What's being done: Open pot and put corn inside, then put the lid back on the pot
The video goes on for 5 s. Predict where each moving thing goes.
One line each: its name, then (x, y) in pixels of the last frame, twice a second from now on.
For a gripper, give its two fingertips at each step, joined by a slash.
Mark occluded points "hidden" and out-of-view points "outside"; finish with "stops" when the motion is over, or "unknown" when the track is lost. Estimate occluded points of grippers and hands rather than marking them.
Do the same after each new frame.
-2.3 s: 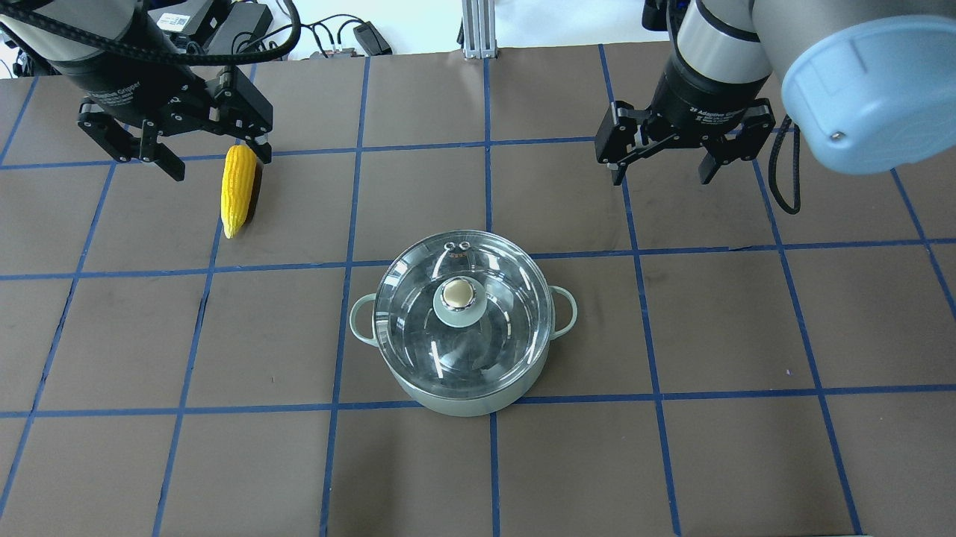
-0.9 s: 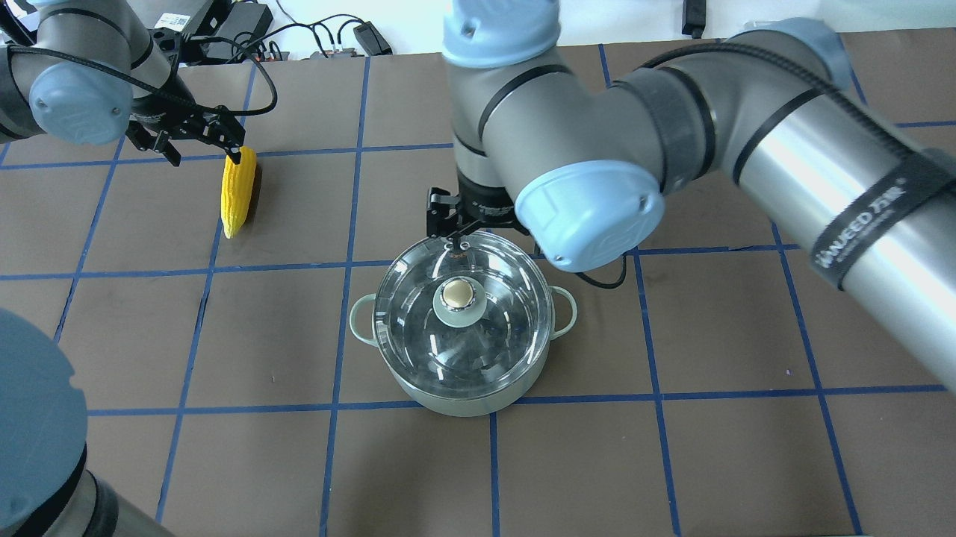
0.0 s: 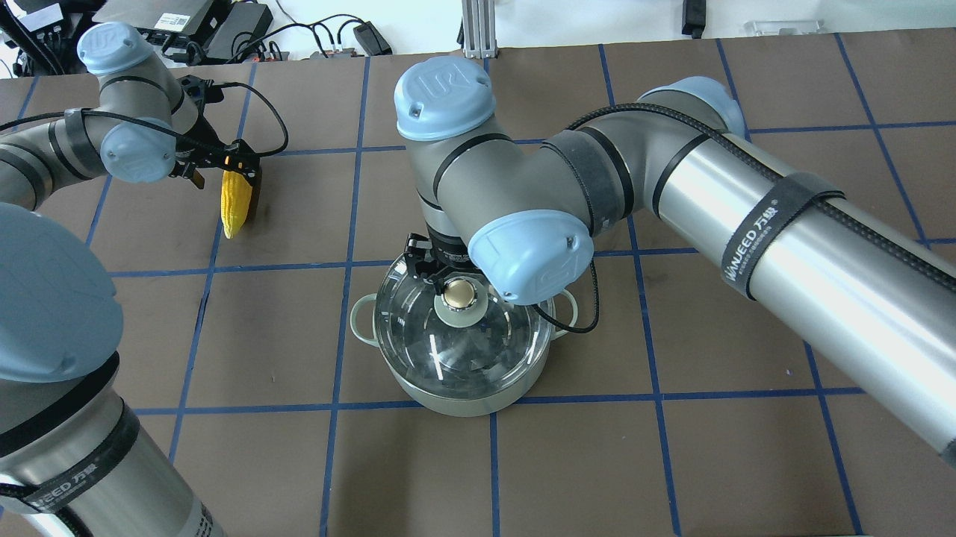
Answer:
yellow corn cob: (237, 189) (226, 189) (214, 188) (230, 193) (303, 208) (376, 223) (429, 265) (459, 304) (469, 323) (469, 345) (474, 333)
glass lid with knob: (462, 310) (462, 309) (463, 307) (493, 298) (586, 273) (678, 248) (712, 240) stops
robot's left gripper: (205, 184)/(253, 181) (220, 192)/(252, 190) (219, 187)/(240, 186) (194, 175)/(213, 173) (247, 163)/(268, 161) (359, 189)/(381, 186) (435, 265)/(457, 261) (447, 287)/(469, 284) (462, 310)/(484, 308) (461, 329)/(482, 327) (447, 328)/(497, 322)
robot's right gripper: (446, 291)/(508, 297) (454, 298)/(489, 302) (449, 296)/(484, 300) (461, 273)/(501, 278) (582, 215)/(624, 216) (691, 209)/(735, 207) (699, 220)/(744, 217) stops

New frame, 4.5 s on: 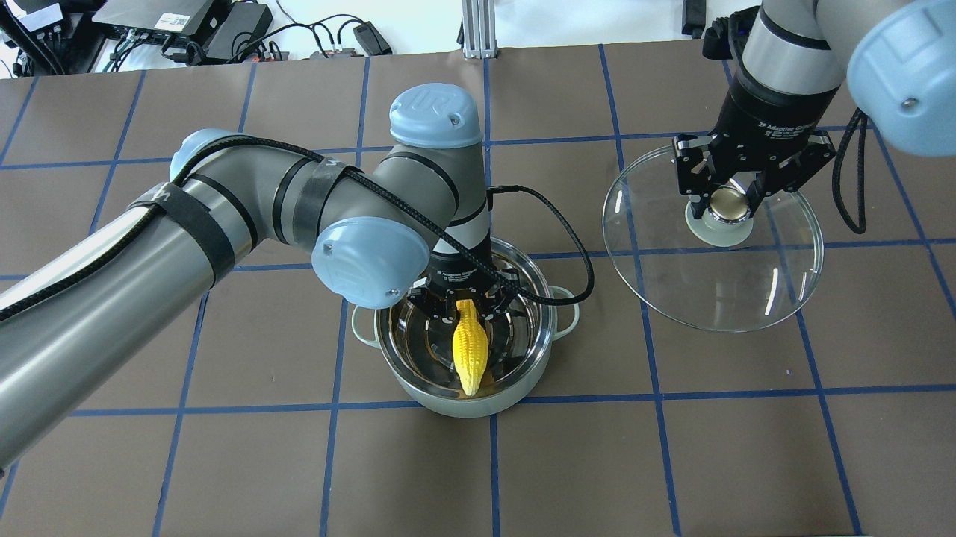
yellow corn cob: (469, 345) (474, 333) stops
glass lid with knob: (714, 237) (712, 239) (707, 243) (700, 248) (610, 267) (531, 294) (464, 318) stops
robot's left gripper: (461, 329)/(482, 327) (447, 328)/(497, 322) (444, 319)/(503, 311) (425, 272)/(492, 261) (315, 177)/(387, 162) (232, 149)/(305, 133) (223, 147)/(297, 131) (219, 145)/(292, 132) (210, 143)/(286, 130) stops
robot's right gripper: (700, 214)/(745, 213) (699, 217)/(744, 216) (698, 217)/(743, 217) (691, 222)/(736, 221) (584, 246)/(626, 242) (463, 287)/(499, 288) (447, 302)/(482, 302) stops

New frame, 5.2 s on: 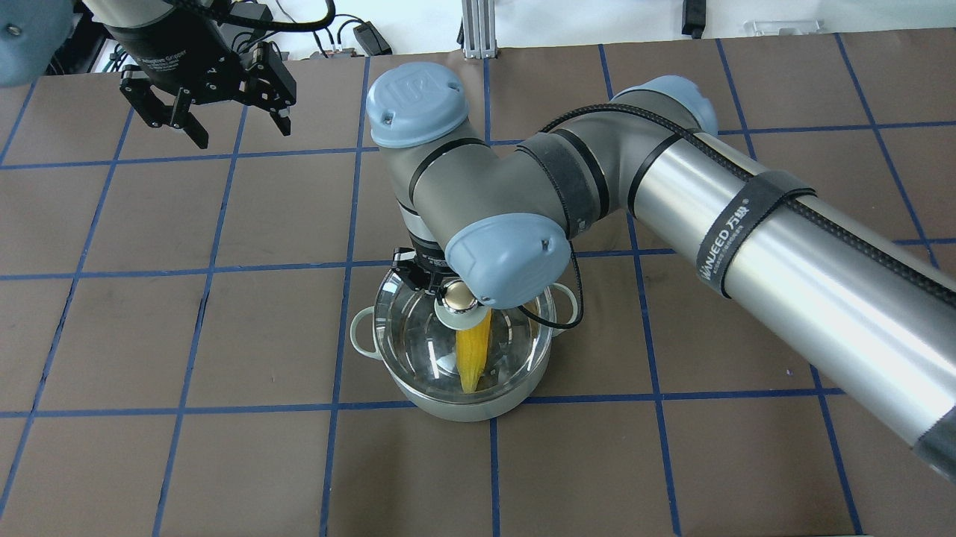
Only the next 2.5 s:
robot's right gripper: (446, 301)/(482, 302) (450, 301)/(485, 301) (451, 302)/(486, 303) (439, 298)/(502, 299) (484, 253)/(559, 252) (649, 196)/(734, 189)

